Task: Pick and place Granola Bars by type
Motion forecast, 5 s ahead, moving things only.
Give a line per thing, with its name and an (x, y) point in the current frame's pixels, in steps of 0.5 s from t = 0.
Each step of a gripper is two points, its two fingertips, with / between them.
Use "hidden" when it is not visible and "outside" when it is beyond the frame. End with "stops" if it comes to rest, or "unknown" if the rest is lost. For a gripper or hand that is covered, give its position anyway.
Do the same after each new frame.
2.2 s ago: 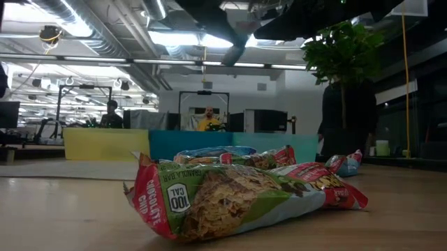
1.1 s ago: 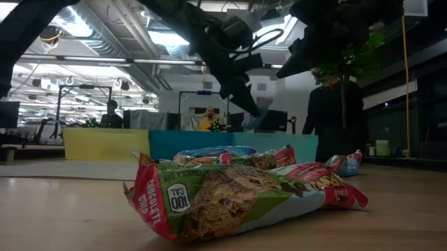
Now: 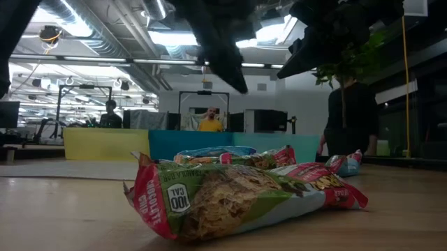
blue granola bar: (217, 154) (217, 154) (217, 154) (217, 154) (217, 154) (217, 154) (215, 154) (209, 139) (204, 68) (199, 41) (199, 54)
robot's left gripper: (245, 92)/(243, 92) (199, 59)/(193, 55) (178, 99)/(171, 98) (195, 115)/(188, 115) (206, 137)/(194, 138) (209, 152)/(196, 154) (207, 153)/(198, 154) (198, 143)/(197, 144) (191, 60)/(190, 60) (182, 36)/(181, 36) (191, 55)/(191, 56)
robot's right gripper: (280, 76)/(278, 77) (278, 73)/(275, 75) (276, 71)/(274, 73) (276, 71)/(274, 73) (276, 70)/(273, 72) (274, 69)/(272, 70) (274, 69)/(272, 70) (274, 68)/(272, 70) (274, 68)/(271, 69) (270, 62)/(268, 63) (265, 54)/(263, 55)

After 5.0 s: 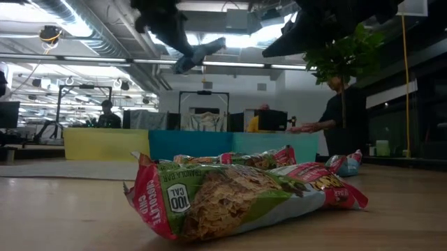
blue granola bar: (199, 54) (198, 72) (200, 101) (203, 122) hidden hidden hidden hidden hidden hidden hidden
robot's left gripper: (191, 55)/(191, 56) (189, 67)/(188, 68) (198, 104)/(198, 104) (199, 121)/(199, 121) (199, 121)/(199, 122) (202, 85)/(200, 85) (162, 29)/(158, 25) (126, 29)/(120, 26) (111, 34)/(105, 31) (109, 42)/(104, 39) (99, 42)/(93, 39)

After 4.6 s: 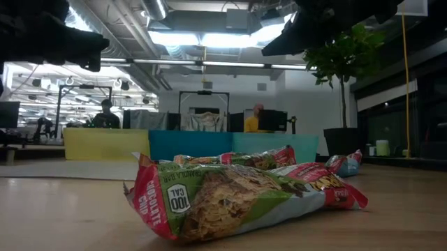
light blue and red granola bar: (344, 165) (344, 165) (344, 165) (344, 165) (344, 165) (344, 165) (338, 164) (332, 164) (328, 163) (321, 157) (297, 114)
robot's left gripper: (108, 43)/(103, 40) (98, 42)/(92, 39) stops
robot's right gripper: (264, 52)/(262, 54) (271, 63)/(268, 64) (272, 65)/(270, 66) (272, 69)/(270, 70) (314, 112)/(305, 109) (358, 138)/(334, 138) (366, 176)/(339, 166) (335, 168)/(321, 163) (325, 165)/(325, 165) (323, 161)/(323, 161) (298, 113)/(298, 113)

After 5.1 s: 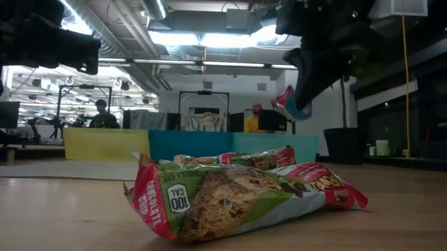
light blue and red granola bar: (292, 105) (270, 82) (261, 53) (266, 41) (267, 70) (261, 110) (257, 129) hidden hidden hidden hidden
robot's right gripper: (296, 109)/(296, 109) (277, 90)/(277, 90) (255, 57)/(255, 57) (269, 36)/(269, 36) (269, 74)/(269, 74) (261, 114)/(261, 114) (258, 136)/(258, 136) (258, 137)/(259, 137) (254, 115)/(255, 116) (252, 91)/(251, 93) (275, 61)/(268, 65)

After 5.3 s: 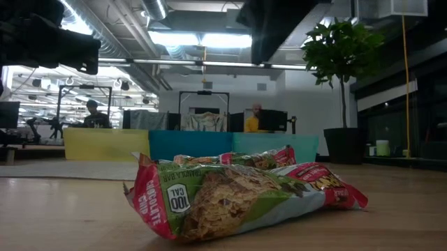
green and red granola bar: (259, 160) (259, 160) (259, 160) (259, 160) (275, 157) (310, 129) (301, 61) (289, 58) (280, 78) (275, 99) (276, 125)
robot's right gripper: (265, 64)/(258, 68) (289, 137)/(273, 132) (283, 162)/(270, 153) (282, 171)/(271, 164) (282, 168)/(281, 168) (323, 132)/(322, 132) (312, 68)/(312, 69) (300, 70)/(300, 70) (286, 71)/(287, 71) (280, 95)/(280, 95) (285, 132)/(286, 132)

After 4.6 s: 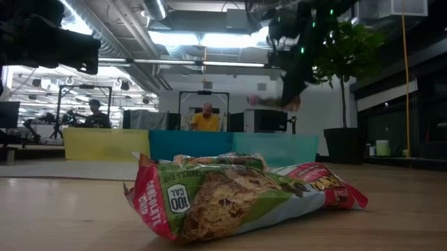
green and red granola bar: (275, 103) (277, 131) (275, 136) hidden hidden hidden hidden hidden hidden hidden hidden
robot's right gripper: (282, 106)/(283, 106) (284, 135)/(285, 135) (280, 137)/(281, 137) (280, 137)/(281, 137) (277, 137)/(278, 137) (258, 121)/(261, 121) (251, 74)/(248, 78) outside outside outside (267, 5)/(231, 15)

